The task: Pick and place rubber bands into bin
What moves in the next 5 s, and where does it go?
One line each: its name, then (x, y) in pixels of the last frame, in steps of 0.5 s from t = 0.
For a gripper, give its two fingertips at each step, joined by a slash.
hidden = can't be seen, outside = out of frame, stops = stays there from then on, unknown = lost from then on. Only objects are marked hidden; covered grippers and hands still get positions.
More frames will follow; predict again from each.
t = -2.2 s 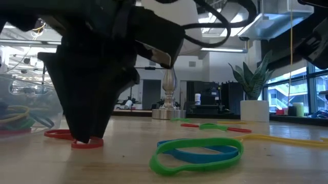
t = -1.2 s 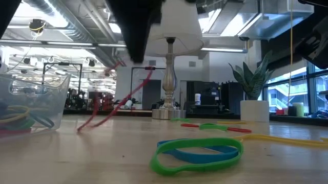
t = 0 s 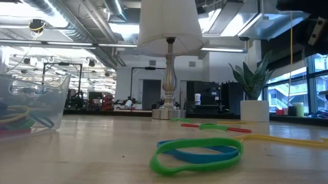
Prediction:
yellow rubber band: (325, 139) (325, 139) (325, 139) (325, 139) (325, 139) (325, 139) (325, 139) (325, 139) (322, 116) (219, 59) (65, 6)
robot's left gripper: outside outside outside outside (25, 42)/(11, 32) (75, 34)/(72, 27) (84, 37)/(84, 31) (83, 37)/(83, 31) (77, 34)/(75, 32) (50, 38)/(50, 37) (38, 31)/(38, 31)
robot's right gripper: (280, 4)/(279, 6) outside outside outside/(249, 0) (278, 35)/(278, 36) (323, 91)/(322, 92) outside/(317, 114) outside/(326, 155) outside (227, 37)/(227, 37) (74, 10)/(74, 10)

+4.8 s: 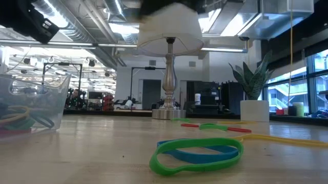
yellow rubber band: (142, 20) (33, 47) (25, 83) (34, 102) (35, 112) stops
robot's left gripper: (40, 36)/(40, 36) (38, 30)/(38, 30) (38, 30)/(38, 30) (38, 35)/(38, 35) (73, 33)/(72, 33) (120, 39)/(120, 39) (155, 57)/(155, 57) (183, 75)/(183, 75) (194, 109)/(195, 109) (184, 129)/(184, 129) (180, 85)/(180, 85)
robot's right gripper: (134, 19)/(134, 19) (19, 45)/(19, 45) (10, 67)/(22, 72) (15, 57)/(34, 64) (52, 50)/(56, 52) (129, 56)/(130, 57) (227, 75)/(227, 75) (277, 88)/(276, 88) (281, 91)/(281, 91) stops

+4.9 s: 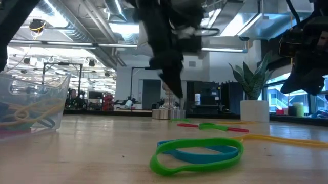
green rubber band: (213, 126) (213, 126) (213, 126) (213, 126) (211, 122) (205, 123) (200, 126) (197, 127) (193, 123) (164, 82) hidden
robot's left gripper: (180, 98)/(180, 98) (183, 57)/(183, 57) (201, 107)/(203, 110) (199, 138)/(201, 140) (197, 121)/(197, 121) (197, 112)/(197, 112) (199, 66)/(199, 66) (198, 103)/(203, 103) (193, 140)/(194, 141) (180, 68)/(180, 68) (71, 21)/(71, 21)
robot's right gripper: (282, 92)/(282, 92) (280, 88)/(279, 88) (280, 88)/(280, 88) (285, 89)/(284, 89) (285, 89)/(285, 90) (285, 89)/(285, 90) (285, 89)/(284, 90) (284, 89)/(284, 90) (284, 89)/(284, 90) (285, 90)/(284, 90) (287, 97)/(286, 97)

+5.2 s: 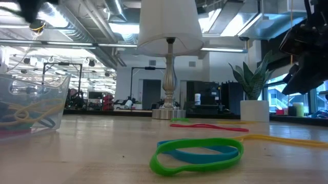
robot's left gripper: (27, 24)/(27, 24) outside outside outside (100, 4)/outside outside (105, 18)/(100, 10) (84, 12)/(82, 8) (77, 12)/(75, 9) stops
robot's right gripper: (284, 93)/(284, 93) (276, 82)/(276, 83) (266, 73)/(266, 74) (280, 63)/(280, 64) outside outside outside outside outside outside outside

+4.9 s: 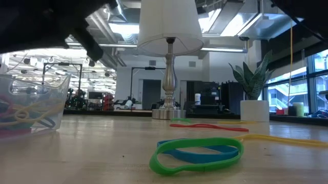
green rubber band: (181, 120) (181, 120) (181, 120) (181, 120) (181, 120) (181, 120) (181, 120) (170, 95) (145, 57) (73, 20) (5, 76)
robot's left gripper: (77, 13)/(74, 11) (76, 13)/(74, 10) (75, 11)/(73, 9) (76, 12)/(74, 10) (112, 53)/(111, 53) (178, 84)/(182, 82) (181, 112)/(186, 114) (176, 123)/(176, 123) (162, 46)/(162, 45) (87, 24)/(87, 24) outside
robot's right gripper: outside outside/(4, 67) (50, 13)/(65, 24) (122, 72)/(122, 72) (229, 68)/(229, 68) (269, 70)/(268, 70) (284, 70)/(283, 71) (289, 71)/(289, 71) (286, 69)/(286, 70) (277, 67)/(276, 67) (271, 57)/(270, 57)

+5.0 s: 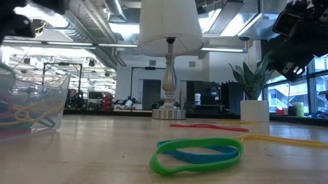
yellow rubber band: (236, 123) (236, 123) (236, 123) (236, 123) (236, 123) (236, 123) (240, 113) (181, 39) (56, 23) (23, 62) (15, 110)
robot's left gripper: outside outside (7, 48)/outside (121, 29)/(121, 24) (177, 27)/(177, 27) (173, 36)/(174, 36) (123, 39)/(123, 39) (75, 44)/(75, 43) (67, 44)/(66, 44) stops
robot's right gripper: (271, 57)/(270, 57) (266, 58)/(266, 59) (266, 63)/(266, 63) (248, 73)/(248, 73) (244, 110)/(244, 110) (242, 127)/(241, 126) (243, 113)/(243, 113) (191, 36)/(191, 36) outside outside outside

